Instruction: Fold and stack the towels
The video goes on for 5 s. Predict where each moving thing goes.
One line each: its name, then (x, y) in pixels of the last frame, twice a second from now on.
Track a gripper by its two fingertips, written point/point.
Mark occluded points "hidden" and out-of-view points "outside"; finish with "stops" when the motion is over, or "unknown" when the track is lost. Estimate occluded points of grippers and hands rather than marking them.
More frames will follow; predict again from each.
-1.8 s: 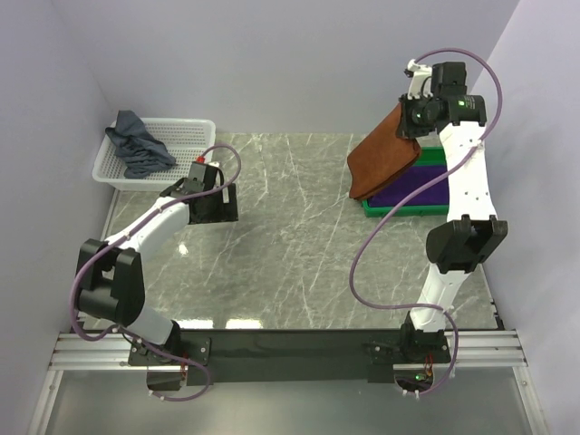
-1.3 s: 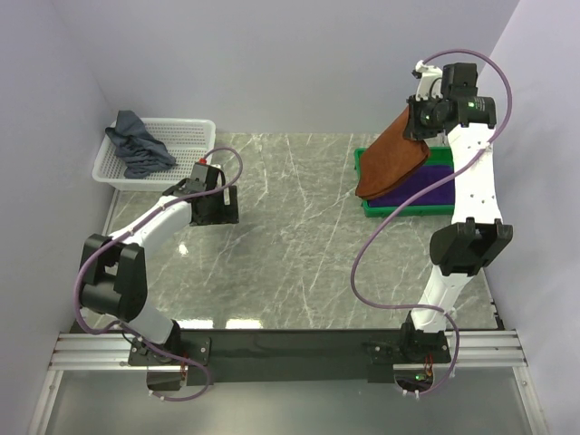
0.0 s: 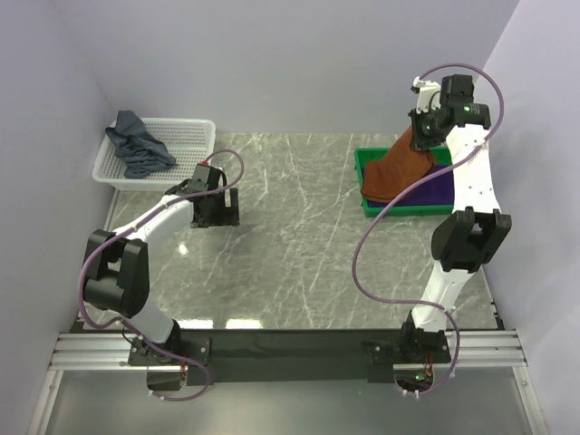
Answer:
brown towel: (398, 170) (401, 176) (400, 180) (399, 180) (399, 179) (400, 179) (401, 180) (404, 180) (407, 180) stops
robot's right gripper: (412, 147)/(412, 147) (419, 153)/(419, 153) (416, 162)/(416, 162) (418, 151)/(418, 151) (425, 155)/(425, 155) (432, 154)/(432, 154) (436, 156)/(436, 156) (434, 163)/(434, 163) (445, 170)/(445, 170) (447, 164)/(447, 164) (447, 175)/(454, 174)

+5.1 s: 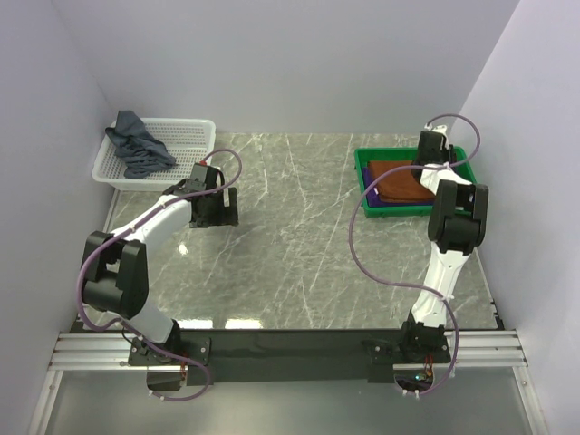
blue-gray towel: (139, 148) (139, 148) (139, 148) (139, 148) (139, 148) (139, 148) (139, 148) (139, 148) (139, 146) (151, 123) (189, 64)
robot's left gripper: (209, 225)/(236, 223) (209, 226)/(236, 224) (208, 222)/(236, 220) (205, 214)/(233, 211) (204, 212)/(232, 209) (201, 210)/(228, 206) (193, 207)/(222, 201) (136, 159)/(161, 141) (144, 166)/(161, 149) (153, 151)/(154, 151) (184, 49)/(185, 49)
robot's right gripper: (449, 174)/(457, 174) (464, 177)/(479, 178) (440, 143)/(450, 148) (363, 197)/(366, 198) (388, 173)/(392, 175) (448, 186)/(450, 190) (455, 186)/(458, 194) (369, 177)/(388, 186) (330, 210)/(350, 209) (323, 220)/(341, 216) (333, 210)/(352, 205)

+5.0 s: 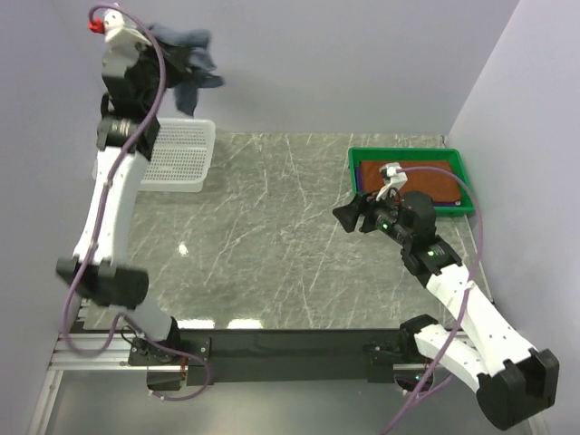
blue-gray towel: (188, 63) (272, 212) (274, 230) (274, 230) (276, 229) (287, 225) (285, 205) (276, 187) (276, 200) (275, 207) (272, 211)
robot's left gripper: (185, 49)/(185, 49) (248, 210)/(269, 203) (250, 243)/(272, 240) (245, 261)/(267, 259) (245, 265)/(266, 263) (242, 258)/(242, 258) (191, 201)/(191, 201) (191, 228)/(191, 228) (222, 272)/(222, 272) (230, 271)/(230, 271) (206, 271)/(219, 252)
robot's right gripper: (333, 210)/(353, 205) (337, 219)/(356, 214) (321, 243)/(338, 240) (291, 239)/(306, 235) (313, 228)/(313, 228) (348, 205)/(348, 205) (349, 156)/(349, 156) (314, 105)/(314, 105) (329, 159)/(336, 157) (304, 185)/(316, 184) (269, 246)/(278, 243)

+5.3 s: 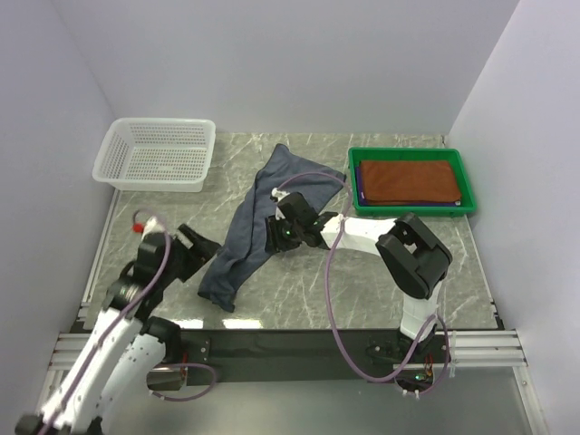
blue-gray towel: (270, 215) (270, 215) (270, 215) (278, 215) (293, 213) (293, 213) (293, 213) (293, 213) (292, 215) (287, 219) (283, 221)
robot's left gripper: (202, 261)/(219, 245) (230, 262)/(249, 260) (228, 265)/(242, 265) (219, 260)/(225, 260) (226, 261)/(245, 258) (277, 273)/(293, 273) (281, 275)/(294, 278) (278, 275)/(287, 277) (266, 270)/(266, 270) (214, 254)/(214, 254) (202, 255)/(202, 255)
robot's right gripper: (265, 250)/(275, 247) (264, 249)/(272, 247) (266, 248)/(274, 246) (302, 229)/(310, 229) (314, 234)/(324, 233) (305, 258)/(314, 258) (303, 259)/(311, 260) (302, 259)/(310, 260) (302, 259)/(309, 260) (296, 264)/(304, 263) (279, 295)/(280, 294)

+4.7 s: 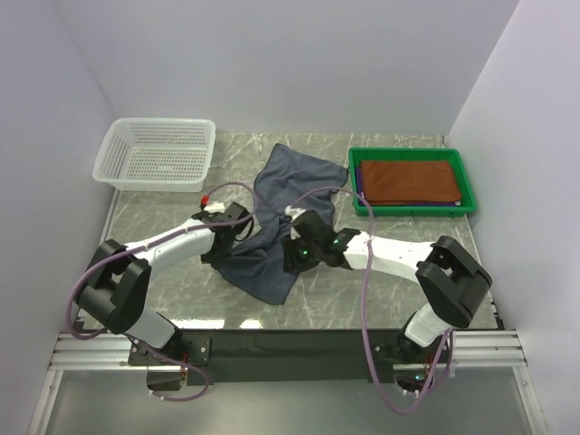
blue-gray towel: (285, 220) (282, 222) (282, 222) (282, 222) (285, 223) (291, 229) (293, 236) (294, 237) (294, 237) (293, 240) (292, 242)
robot's left gripper: (210, 259)/(210, 259) (201, 256)/(201, 256) (204, 252)/(204, 252) (204, 250)/(204, 250) (204, 250)/(204, 250) (211, 265)/(216, 263) (198, 271)/(224, 257) (168, 226)/(199, 212) (160, 228)/(191, 215) (160, 227)/(191, 213) (176, 228)/(206, 217)
robot's right gripper: (285, 269)/(293, 266) (279, 299)/(281, 298) (306, 318)/(309, 316) (261, 294)/(265, 291) (263, 304)/(267, 300) (304, 331)/(309, 327) (303, 315)/(311, 309) (247, 280)/(257, 273) (242, 279)/(249, 274) (236, 297)/(236, 297) (246, 309)/(253, 295)

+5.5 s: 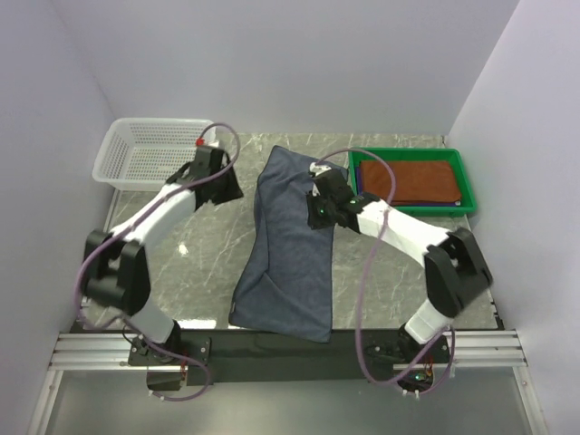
blue-gray towel: (292, 244) (292, 244) (287, 255) (279, 276) (277, 285) stops
robot's left gripper: (233, 197)/(243, 194) (267, 195)/(276, 193) (256, 221)/(263, 219) (240, 270)/(257, 266) (213, 207)/(241, 200) (209, 210)/(236, 206) (208, 210)/(235, 206) (208, 213)/(232, 209) (215, 202)/(230, 199) (215, 204)/(225, 202) (220, 203)/(220, 203)
robot's right gripper: (309, 223)/(312, 223) (306, 230)/(310, 230) (306, 240)/(310, 239) (311, 287)/(315, 285) (300, 197)/(313, 192) (299, 190)/(305, 187) (298, 194)/(303, 192) (301, 191)/(301, 191) (304, 192)/(304, 192) stops

